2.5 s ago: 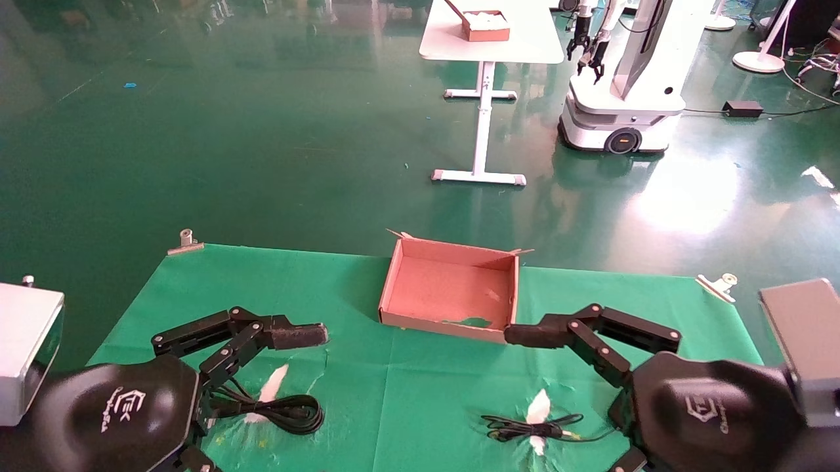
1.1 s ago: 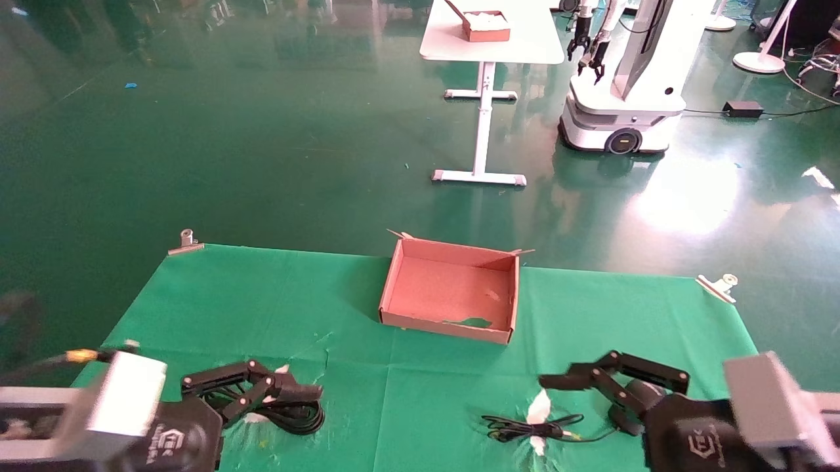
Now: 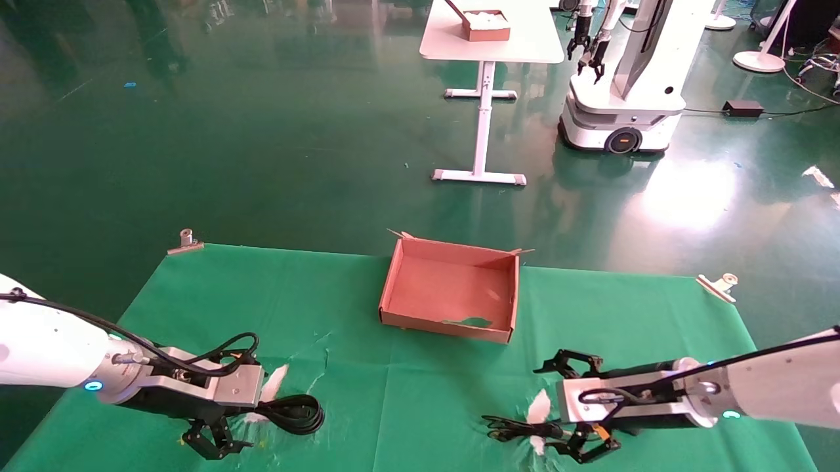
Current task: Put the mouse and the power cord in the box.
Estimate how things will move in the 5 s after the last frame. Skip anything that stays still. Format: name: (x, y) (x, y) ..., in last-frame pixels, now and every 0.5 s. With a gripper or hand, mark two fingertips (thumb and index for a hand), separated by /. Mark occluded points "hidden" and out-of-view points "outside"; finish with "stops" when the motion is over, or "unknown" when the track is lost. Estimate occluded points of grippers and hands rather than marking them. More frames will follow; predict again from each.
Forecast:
black wired mouse: (638, 408) (638, 408) (638, 408) (638, 408) (638, 408) (630, 381) (617, 337) (462, 251) (438, 301) (442, 302) (448, 304)
coiled black power cord: (265, 410) (265, 410) (265, 410) (265, 410) (267, 409) (298, 345) (346, 241) (378, 127) (369, 175) (391, 203) (450, 263)
human hand on the left: outside outside outside outside outside outside outside outside (231, 21)/(228, 28) (326, 52)/(324, 67) (468, 116)/(459, 133)
human hand on the right: outside outside outside outside outside outside outside outside outside (429, 17)/(430, 30) (560, 68)/(556, 81)
robot's left gripper: (250, 436)/(265, 383) (245, 432)/(259, 380) (239, 435)/(255, 384) (244, 429)/(256, 389) (250, 418)/(256, 399) (274, 402)/(275, 394) (349, 264)/(346, 258) (372, 150)/(368, 144) (367, 200)/(365, 193) (381, 215)/(379, 209) (429, 275)/(428, 268)
robot's right gripper: (550, 429)/(542, 374) (552, 438)/(543, 383) (553, 438)/(543, 385) (549, 432)/(542, 391) (544, 421)/(541, 402) (552, 401)/(552, 396) (590, 252)/(592, 248) (476, 219)/(478, 216) (468, 249)/(469, 247) (492, 238)/(496, 233) (559, 159)/(574, 141)

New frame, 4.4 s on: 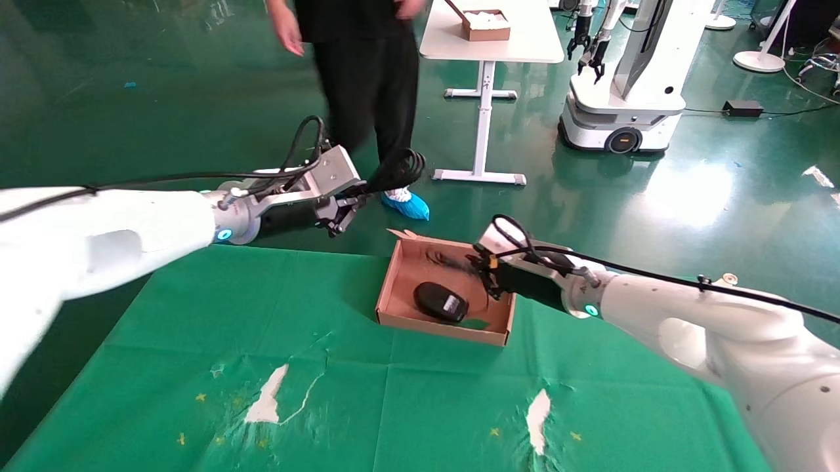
black wired mouse: (441, 302) (448, 304) (448, 304) (448, 304) (462, 311) stops
coiled black power cord: (377, 187) (449, 267) (454, 246) (455, 233) (454, 270) (453, 285) stops
human hand on the left: (301, 41)/(301, 55) (427, 97)/(419, 115) (633, 191)/(621, 202) outside outside outside outside outside outside outside outside
human hand on the right: (396, 4)/(399, 17) (560, 68)/(556, 81) outside outside outside outside outside outside outside outside outside
robot's left gripper: (375, 209)/(373, 203) (423, 267)/(422, 261) (436, 256)/(435, 249) (440, 249)/(439, 240) (442, 282)/(435, 258) (432, 310)/(413, 265) (398, 343)/(376, 278) (338, 430)/(329, 329) outside/(312, 359) outside/(314, 354) (316, 470)/(315, 353)
robot's right gripper: (481, 246)/(484, 242) (549, 173)/(561, 158) (566, 148)/(594, 113) (564, 154)/(600, 108) (561, 156)/(601, 109) (553, 179)/(591, 127) (536, 240)/(567, 178) (516, 377)/(531, 284) outside/(516, 357) (512, 457)/(518, 341) (513, 450)/(519, 337)

